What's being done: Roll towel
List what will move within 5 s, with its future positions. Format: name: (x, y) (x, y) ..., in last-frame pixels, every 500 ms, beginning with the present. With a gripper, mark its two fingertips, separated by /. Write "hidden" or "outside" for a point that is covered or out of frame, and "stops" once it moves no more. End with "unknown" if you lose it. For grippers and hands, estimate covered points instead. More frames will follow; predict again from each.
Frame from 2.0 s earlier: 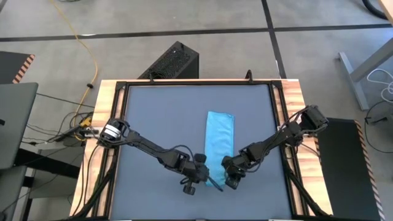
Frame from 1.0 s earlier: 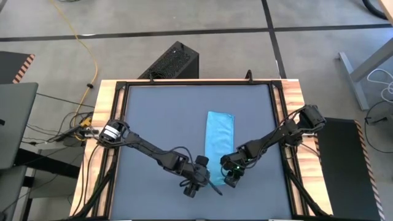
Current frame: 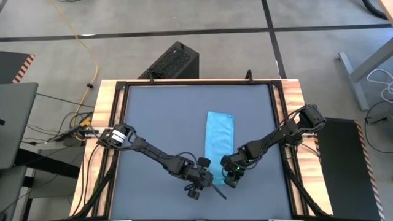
robot's left gripper: (209, 178)/(208, 183) (207, 184)/(207, 184) (207, 187)/(207, 187) (208, 184)/(208, 184) (212, 180)/(212, 180) (211, 181)/(211, 181) (211, 179)/(211, 179) (209, 185)/(209, 185) (208, 182)/(208, 182) (208, 184)/(208, 184) (208, 187)/(208, 187)
robot's right gripper: (229, 180)/(230, 179) (230, 181)/(230, 180) (230, 181)/(231, 180) (230, 182)/(233, 176) (230, 176)/(230, 169) (232, 177)/(232, 171) (233, 183)/(233, 178) (228, 183)/(228, 178) (224, 189)/(223, 184) stops

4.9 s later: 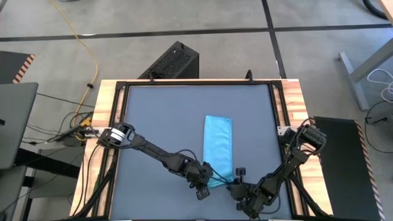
robot's right gripper: (226, 188)/(226, 183) (226, 183)/(226, 179) (226, 181)/(226, 176) (226, 179)/(226, 175) (227, 176)/(226, 172) (227, 177)/(227, 173) (230, 180)/(230, 176) (230, 181)/(230, 177) (230, 181)/(230, 177) (230, 181)/(230, 181) (231, 196)/(231, 196)

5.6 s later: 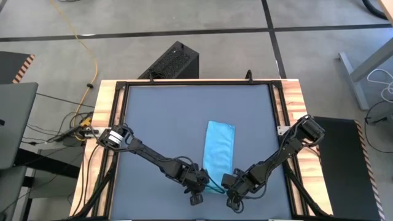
light blue towel: (218, 158) (218, 158) (218, 158) (218, 158) (218, 158) (218, 158) (218, 158) (217, 159) (216, 162) (216, 165) (216, 167)
robot's left gripper: (201, 188)/(201, 191) (201, 185)/(200, 191) (210, 200)/(208, 207) (208, 193)/(206, 199) (207, 189)/(206, 194) (205, 185)/(204, 189) (201, 188)/(200, 189) (200, 192)/(200, 192) (202, 198)/(202, 198) stops

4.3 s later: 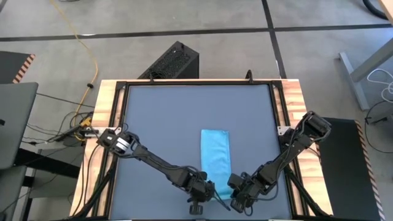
robot's right gripper: (233, 199)/(234, 198) (235, 200)/(235, 199) (234, 195)/(234, 195) (229, 198)/(231, 192) (226, 203)/(226, 197) (227, 209)/(226, 204) (222, 202)/(222, 196) stops

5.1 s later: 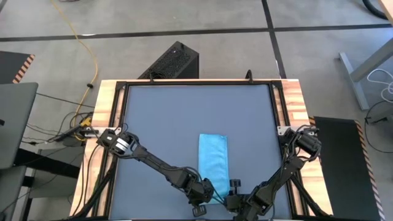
robot's left gripper: (201, 204)/(201, 204) (202, 207)/(202, 207) (207, 205)/(206, 211) (211, 200)/(212, 206) (208, 210)/(207, 215) (203, 202)/(202, 208) (201, 196)/(201, 201) (202, 190)/(202, 195) (199, 198)/(199, 198) (201, 206)/(201, 206) (201, 206)/(201, 206)

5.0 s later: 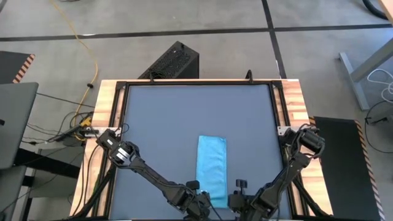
light blue towel: (212, 172) (212, 172) (212, 172) (212, 172) (212, 172) (212, 172) (212, 171) (213, 170) (215, 172) (218, 178) (221, 182)
robot's right gripper: (229, 205)/(229, 200) (222, 210)/(222, 204) (220, 208)/(220, 203) (222, 206)/(222, 201) (222, 207)/(222, 202) (219, 216)/(220, 210) (220, 202)/(221, 195) (225, 204)/(226, 200) (228, 208)/(228, 208) (233, 218)/(233, 218) (239, 215)/(239, 215)

